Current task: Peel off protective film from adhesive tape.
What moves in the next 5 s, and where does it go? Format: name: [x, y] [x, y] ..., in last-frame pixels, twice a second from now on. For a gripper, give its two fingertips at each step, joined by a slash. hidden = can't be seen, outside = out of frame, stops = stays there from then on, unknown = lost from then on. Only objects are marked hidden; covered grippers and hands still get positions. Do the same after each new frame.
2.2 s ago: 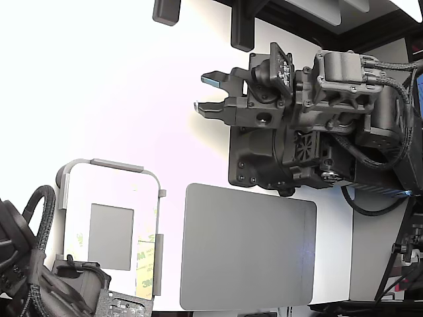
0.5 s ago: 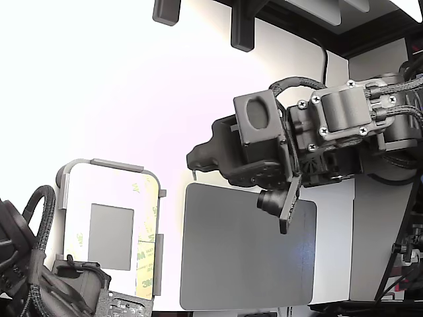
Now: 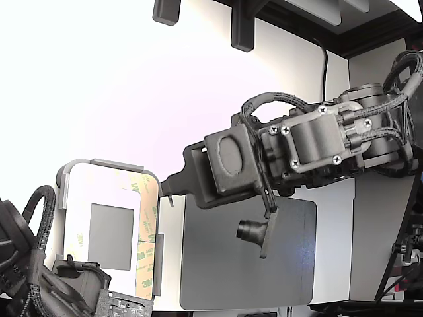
right gripper: [159, 188]/[165, 192] [147, 217]/[153, 222] [135, 238]/[141, 242] [126, 254]/[133, 256] [123, 264]/[129, 265] [122, 268]/[127, 270] [121, 271]/[125, 273] [119, 273]/[124, 275] stops

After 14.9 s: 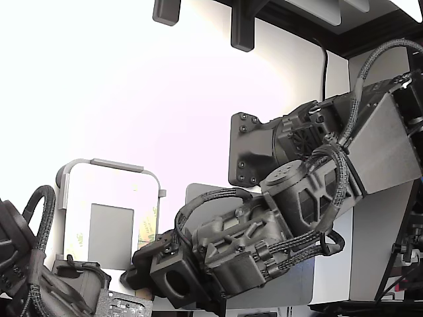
right gripper: [120, 279]/[125, 280] [119, 279]/[124, 280] [120, 277]/[125, 278] [121, 277]/[125, 279] [122, 279]/[127, 280] [123, 281]/[128, 282] [124, 283]/[128, 284] [124, 286]/[128, 286] [124, 288]/[128, 289] [124, 291]/[128, 291] [124, 293]/[129, 293]

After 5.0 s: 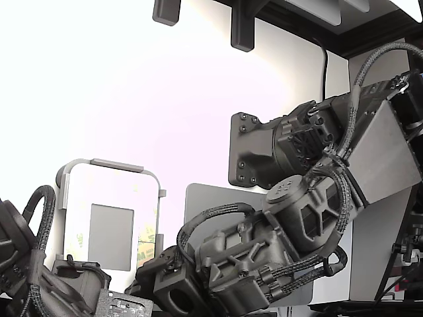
right gripper: [124, 293]/[129, 293] [127, 297]/[131, 297] [126, 294]/[130, 294] [125, 292]/[129, 292] [126, 290]/[129, 291] [128, 290]/[131, 291] [131, 289]/[133, 291] [130, 288]/[133, 290] [129, 286]/[132, 285] [129, 282]/[131, 277] [128, 278]/[131, 269]

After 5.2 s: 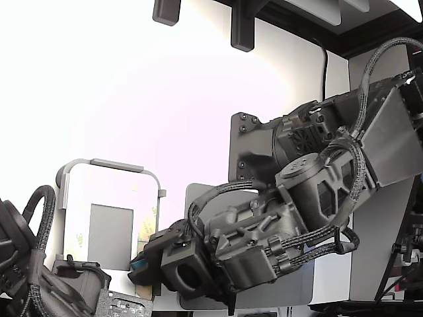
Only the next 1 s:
right gripper: [128, 276]/[131, 265] [166, 177]/[164, 192] [197, 98]/[191, 133]

